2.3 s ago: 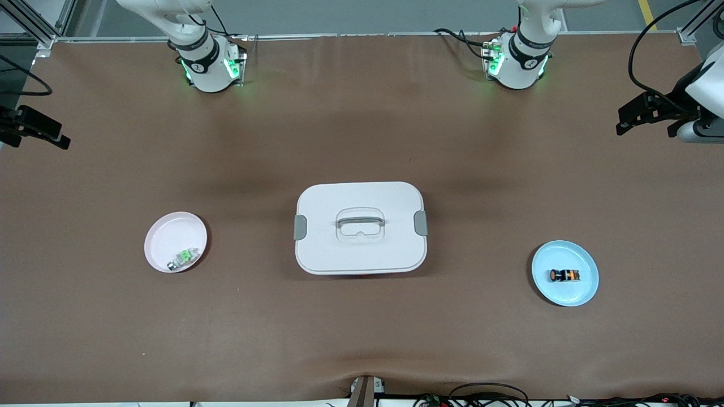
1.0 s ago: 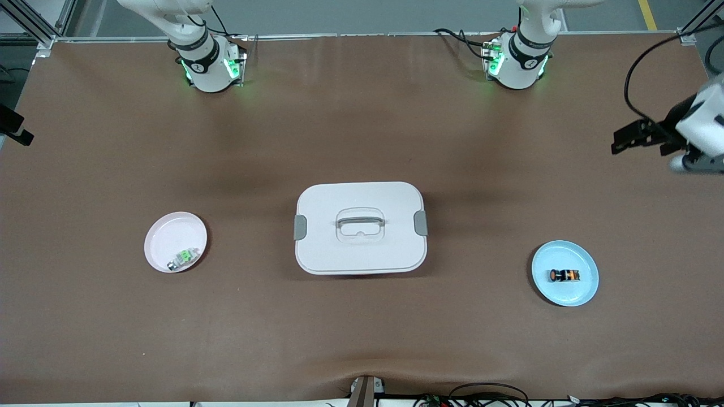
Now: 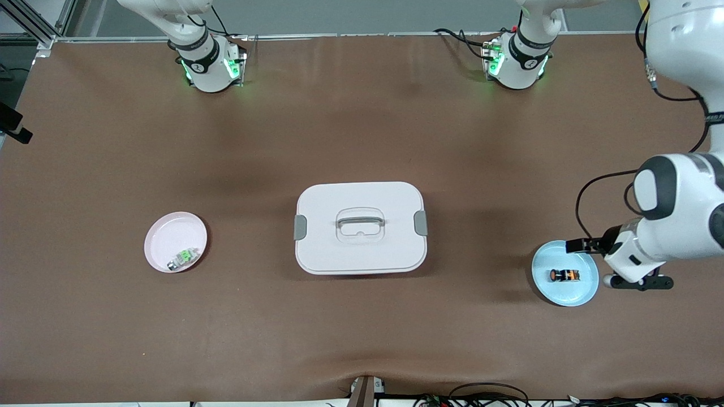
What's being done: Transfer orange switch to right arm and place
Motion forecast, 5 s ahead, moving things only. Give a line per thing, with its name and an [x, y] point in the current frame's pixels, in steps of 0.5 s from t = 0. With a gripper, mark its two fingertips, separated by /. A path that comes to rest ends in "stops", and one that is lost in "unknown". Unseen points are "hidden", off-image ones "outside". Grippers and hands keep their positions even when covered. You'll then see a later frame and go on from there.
orange and black switch: [565, 275] [565, 275] [565, 275] [565, 275] [565, 275] [565, 275] [565, 275] [565, 275] [565, 275] [569, 272] [582, 262]
robot's left gripper: [568, 249]/[603, 249] [565, 263]/[597, 262] [557, 271]/[588, 271] [552, 276]/[583, 276] [551, 280]/[581, 280] [550, 281]/[581, 281] [548, 277]/[578, 277] [550, 277]/[580, 277] [552, 277]/[575, 277] [554, 275]/[576, 275] [571, 264]/[594, 258]
robot's right gripper: outside/[28, 139] outside outside/[11, 130] outside/[23, 132] outside/[34, 134] outside/[40, 135] [2, 132]/[53, 133] [25, 130]/[75, 128] [31, 130]/[83, 127] [24, 129]/[76, 127] [17, 123]/[68, 123]

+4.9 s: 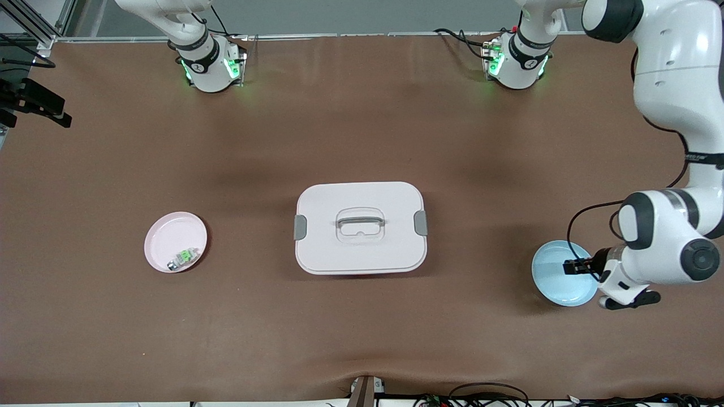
orange and black switch: [578, 267] [598, 245] [577, 221] [543, 197] [465, 171] [400, 158] [378, 151] [359, 145] stops
robot's left gripper: [566, 267]/[589, 263] [588, 252]/[606, 238] [584, 229]/[591, 207] [538, 218]/[540, 188] [461, 193]/[465, 161] [394, 179]/[397, 146] [357, 165]/[359, 133] stops
robot's right gripper: [17, 123]/[68, 123] [18, 123]/[69, 123] [16, 125]/[63, 124] [17, 128]/[65, 127] [12, 138]/[61, 138] [17, 144]/[65, 142] [62, 138]/[100, 128] [133, 128]/[155, 115] [202, 129]/[220, 115] [273, 128]/[297, 114] [321, 141]/[347, 132]

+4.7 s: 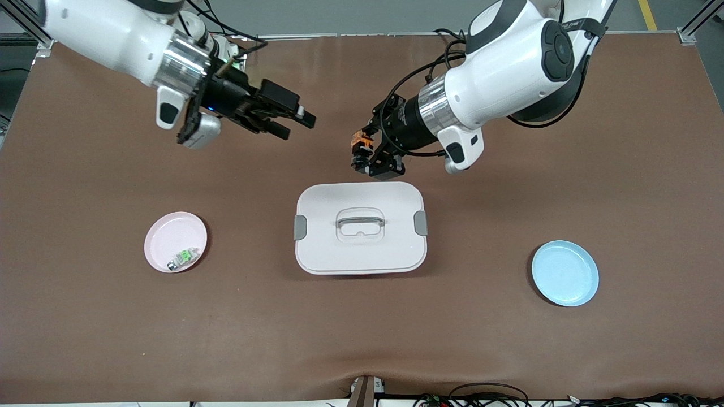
orange and black switch: [362, 148] [362, 148] [363, 148] [363, 148] [363, 148] [352, 154] [322, 169] [292, 183] [238, 198] [178, 212] [158, 217]
robot's left gripper: [359, 168]/[361, 136] [359, 168]/[361, 136] [360, 169]/[362, 138] [361, 170]/[363, 138] [361, 169]/[363, 138] [362, 170]/[363, 138] [371, 180]/[372, 138] [388, 193]/[388, 151] [420, 212]/[423, 173] [446, 214]/[461, 180] [485, 209]/[513, 185]
robot's right gripper: [289, 135]/[314, 123] [334, 146]/[360, 139] [352, 153]/[380, 148] [363, 154]/[381, 151] [368, 153]/[381, 150] [368, 153]/[381, 150] [364, 156]/[377, 153] [305, 177]/[319, 170] [226, 198]/[239, 187] [163, 219]/[173, 204] [145, 233]/[151, 218]

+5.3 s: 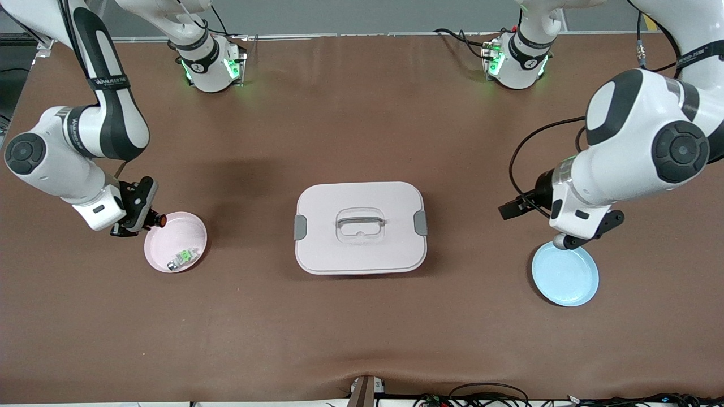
orange and black switch: [154, 218] [160, 221] [165, 227] [168, 230] [171, 232] stops
robot's left gripper: [502, 210]/[534, 193] [531, 213]/[566, 203] [544, 216]/[579, 210] [552, 204]/[590, 203] [582, 193]/[624, 191] [602, 185]/[646, 181] [613, 186]/[657, 181] [605, 186]/[650, 182] [606, 183]/[651, 179] [604, 176]/[648, 171] [615, 168]/[661, 163]
robot's right gripper: [146, 229]/[152, 215] [157, 230]/[162, 217] [160, 236]/[164, 224] [163, 240]/[167, 228] [168, 243]/[172, 231] [167, 247]/[175, 227] [172, 247]/[182, 220] [173, 248]/[186, 220] [141, 238]/[165, 213] [101, 220]/[138, 206] [62, 208]/[106, 208]

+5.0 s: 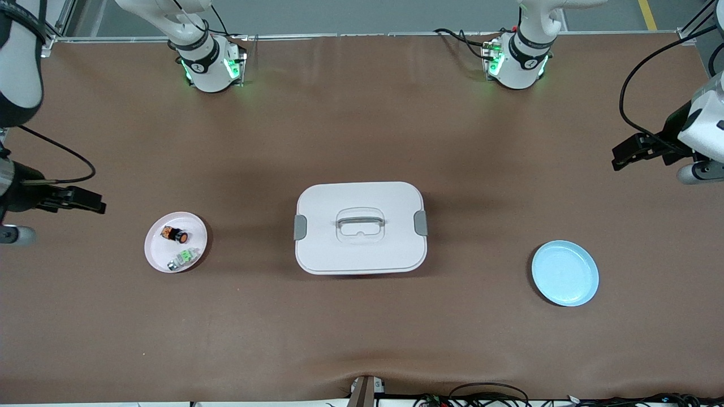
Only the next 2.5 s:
robot's right gripper: [58, 208]/[102, 209] [39, 205]/[85, 206] [8, 174]/[59, 172] [20, 162]/[70, 164] [24, 160]/[73, 161] [23, 157]/[71, 159]

